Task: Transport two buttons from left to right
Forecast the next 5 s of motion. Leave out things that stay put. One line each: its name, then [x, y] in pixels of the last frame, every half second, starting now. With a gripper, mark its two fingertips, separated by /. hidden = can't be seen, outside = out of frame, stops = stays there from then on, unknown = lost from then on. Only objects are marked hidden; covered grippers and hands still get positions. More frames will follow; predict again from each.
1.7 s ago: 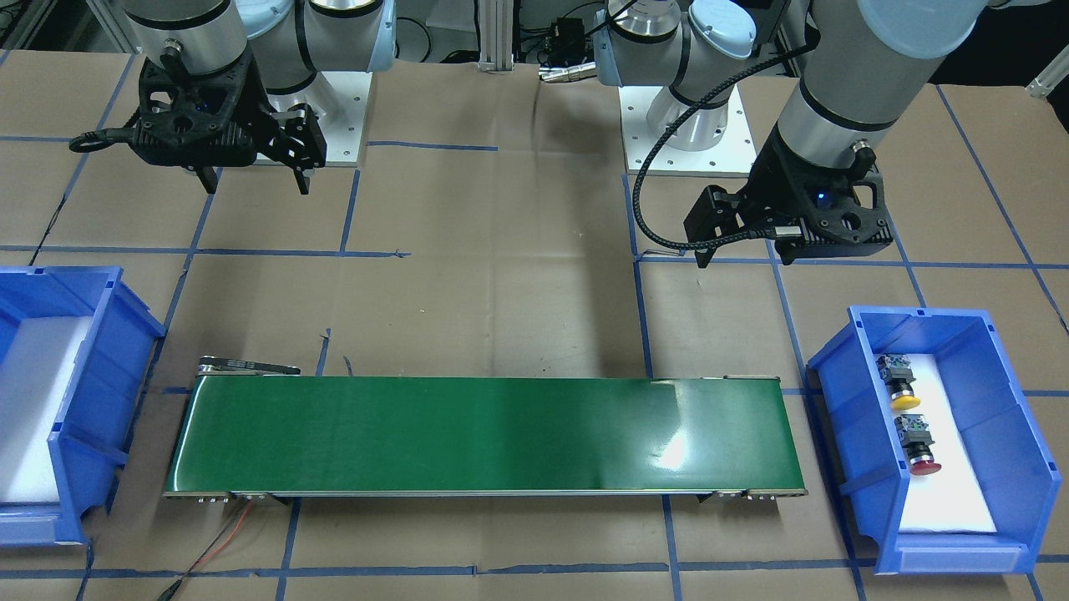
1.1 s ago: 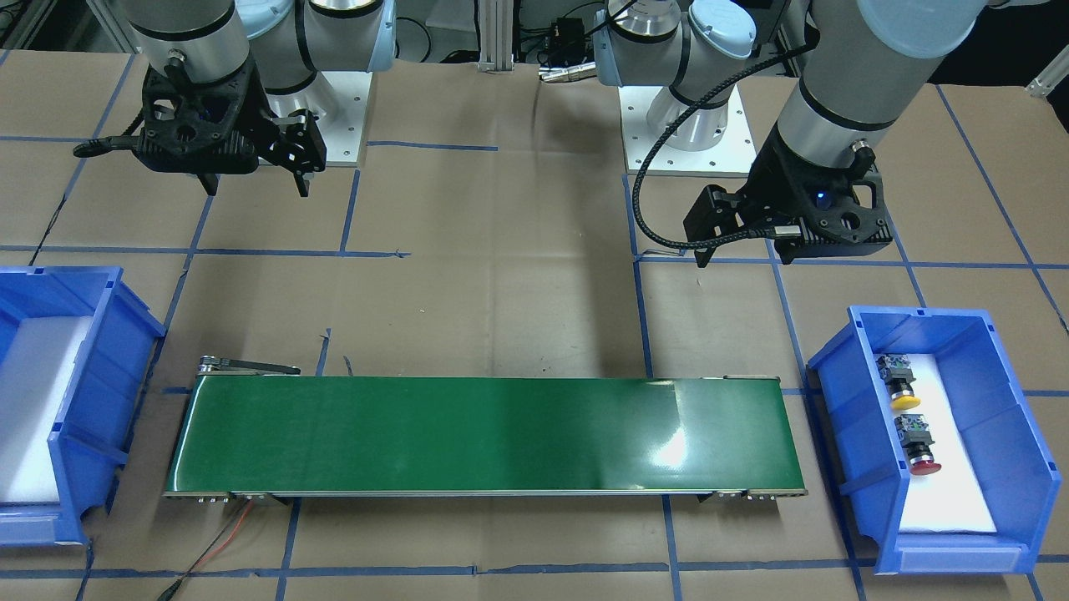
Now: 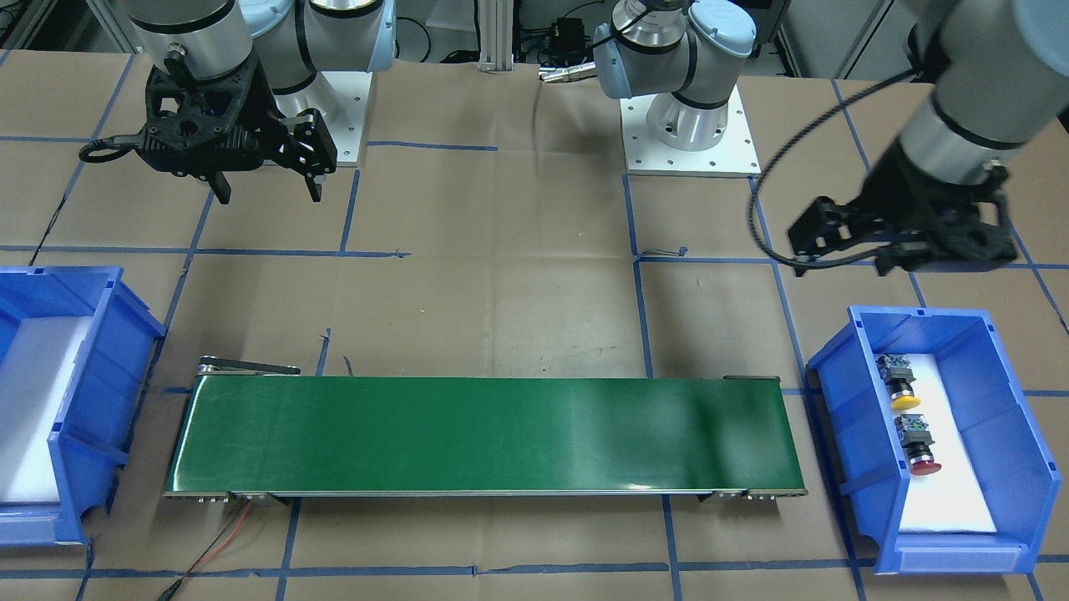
yellow push button: [899, 382] [899, 382] [899, 382] [899, 382] [899, 382] [899, 382] [899, 382] [914, 376] [924, 368] [928, 362] [906, 365]
robot's left gripper: [875, 270]/[799, 271] [983, 273]/[912, 270] [1009, 308]/[945, 304] [990, 354]/[927, 351] [955, 382]/[895, 379] [933, 389]/[875, 386] [922, 392]/[874, 390] [916, 391]/[896, 390] [963, 362]/[941, 361] [991, 350]/[967, 349] [893, 372]/[868, 373]

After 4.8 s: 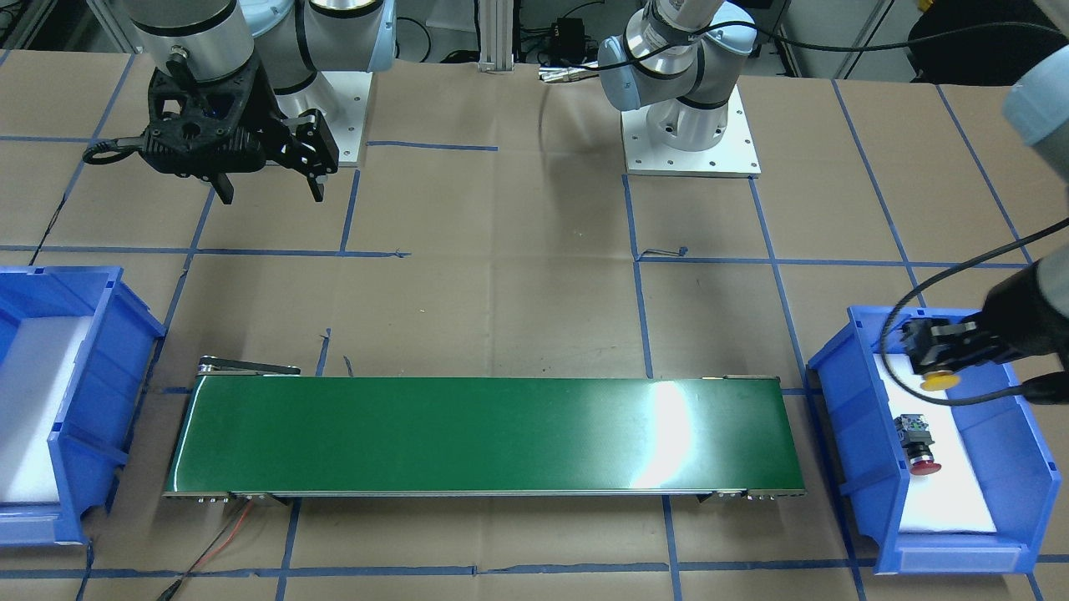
yellow push button: [930, 357] [855, 380] [780, 403] [705, 426] [680, 429] [662, 429] [646, 429] [630, 429] [613, 429] [596, 429] [580, 429]
robot's left gripper: [937, 367]/[911, 367] [791, 382]/[766, 384] [721, 431]/[698, 434] [725, 437]/[689, 441] [771, 414]/[701, 422] [831, 377]/[753, 382] [944, 381]/[868, 385] [1039, 371]/[967, 369] [1035, 385]/[969, 383] [993, 425]/[931, 423] [952, 424]/[893, 422]

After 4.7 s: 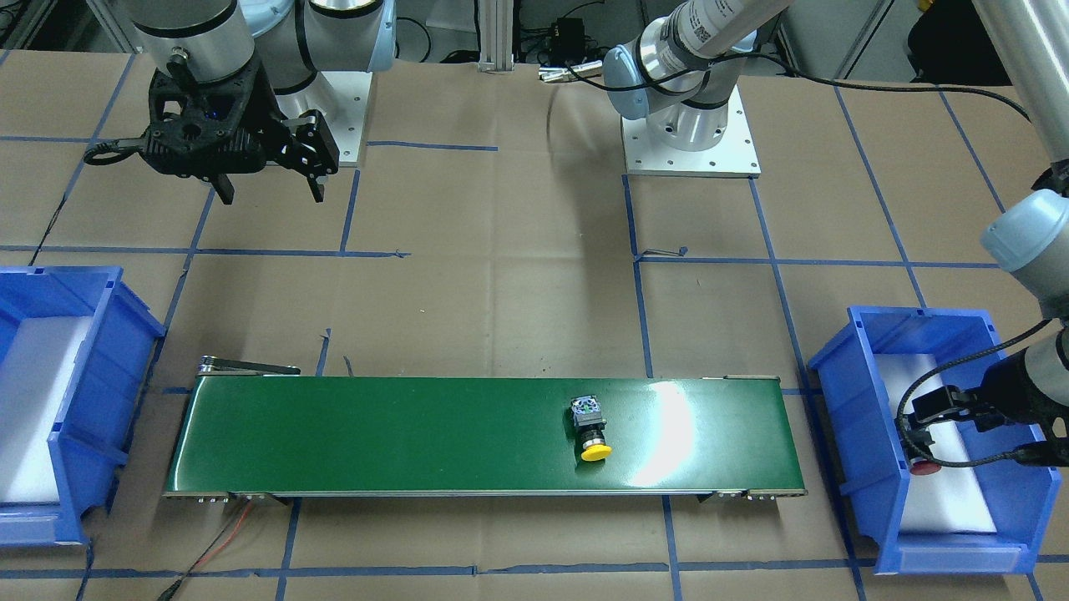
yellow push button: [590, 429] [574, 429] [559, 429] [543, 429] [528, 429] [512, 429] [496, 429] [481, 429] [466, 429] [450, 429] [434, 429]
red push button: [917, 444] [917, 444] [917, 444] [917, 444] [961, 423] [978, 404] [928, 399] [819, 404] [742, 411] [731, 420] [720, 430]
robot's left gripper: [975, 425]/[914, 424] [946, 426]/[887, 425] [941, 436]/[885, 435] [926, 439]/[898, 439] [964, 429]/[936, 429] [999, 387]/[969, 387] [937, 390]/[906, 389] [801, 387]/[770, 388] [744, 401]/[715, 403] [733, 430]/[705, 432] [729, 423]/[702, 427]

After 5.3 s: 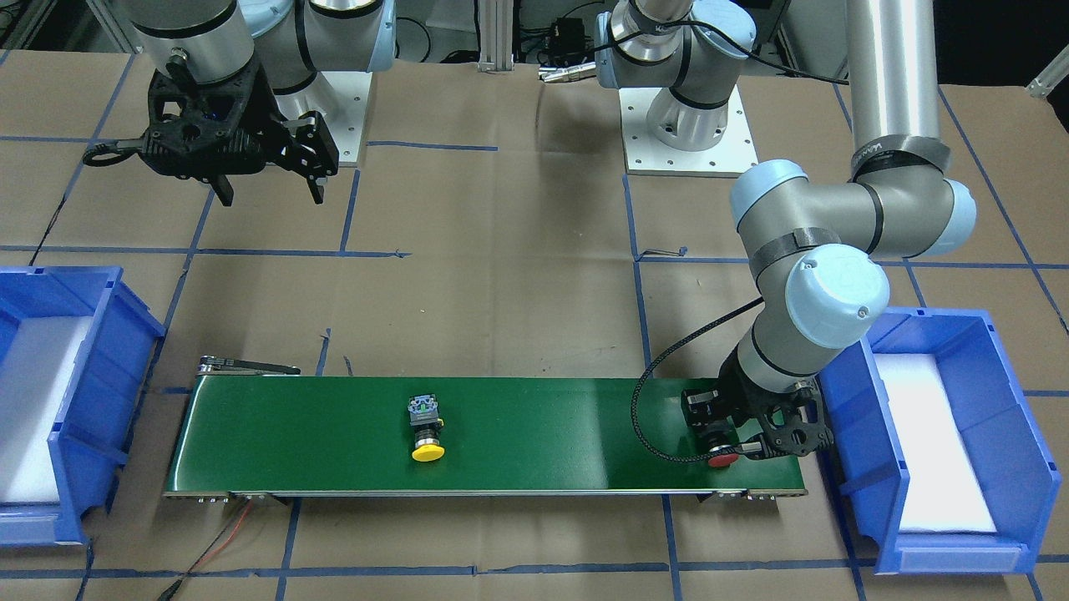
yellow push button: [426, 429] [408, 429] [391, 429] [373, 429] [355, 429] [339, 429] [323, 429] [296, 425] [222, 404] [123, 378] hidden
red push button: [715, 436] [696, 435] [678, 434] [660, 434] [643, 434] [627, 434] [611, 434] [595, 434] [577, 434] [560, 434] [543, 434]
robot's left gripper: [730, 421]/[698, 426] [759, 404]/[695, 414] [785, 340]/[712, 348] [786, 283]/[706, 281] [780, 247]/[703, 243] stops
robot's right gripper: [317, 199]/[234, 200] [317, 199]/[234, 200] [317, 211]/[235, 212] [314, 284]/[231, 286] [320, 389]/[239, 391] [327, 420]/[252, 419] [337, 431]/[265, 428] [339, 431]/[274, 428] [303, 423]/[271, 422] [153, 375]/[115, 373] outside

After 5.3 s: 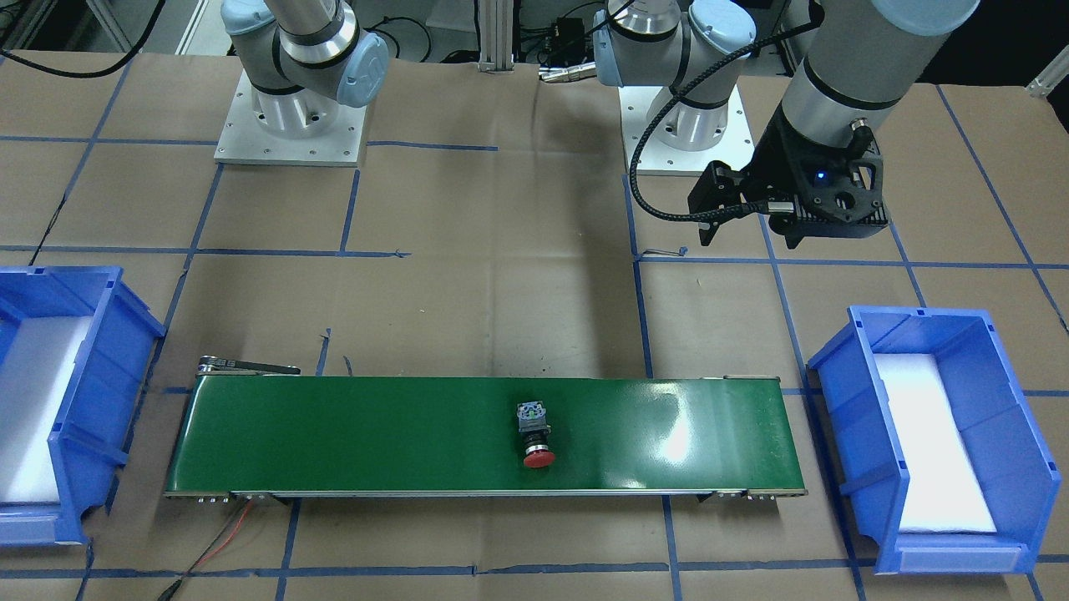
red push button: [534, 434] [518, 434] [501, 434] [483, 434] [465, 434] [447, 434] [428, 434] [408, 434] [389, 434] [372, 434] [355, 434]
robot's right gripper: outside [26, 345]/outside [62, 352]/[32, 357] [80, 354]/[49, 359] [81, 350]/[12, 360] [16, 357]/outside [26, 358]/outside [182, 362]/[91, 347] [298, 374]/[212, 361] [341, 392]/[265, 383] [357, 409]/[287, 401]

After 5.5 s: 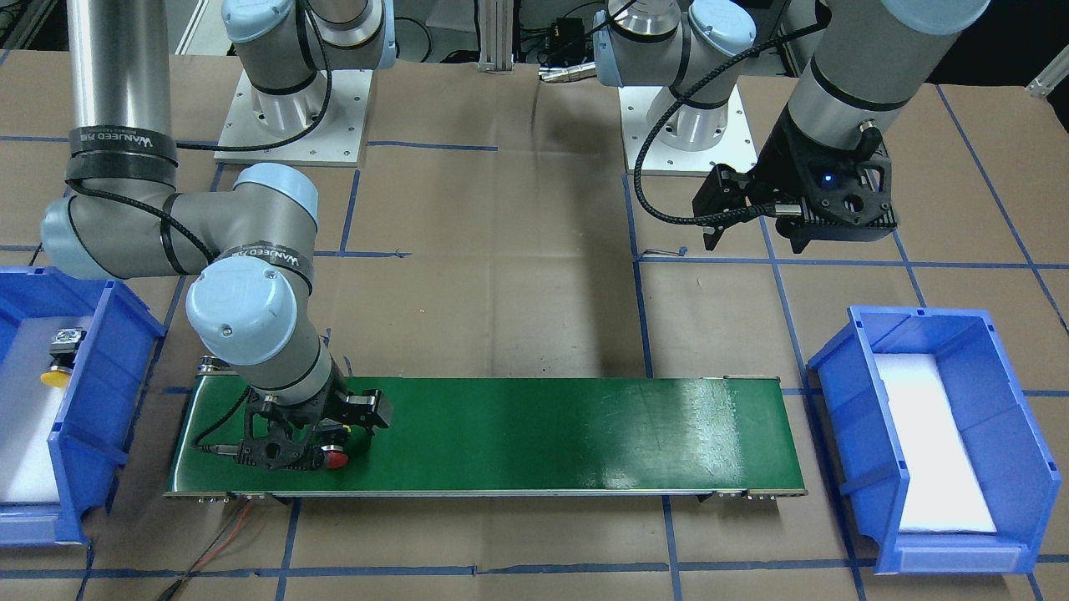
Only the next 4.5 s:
red push button: [336, 434] [320, 434] [210, 410] hidden hidden hidden [23, 434] [31, 437] stops
robot's right gripper: [368, 426]/[302, 419] [348, 426]/[302, 421] [259, 401]/[226, 398] [45, 348]/[5, 346] outside outside [34, 419]/[1, 422] [44, 419]/[10, 423] [38, 422]/outside outside

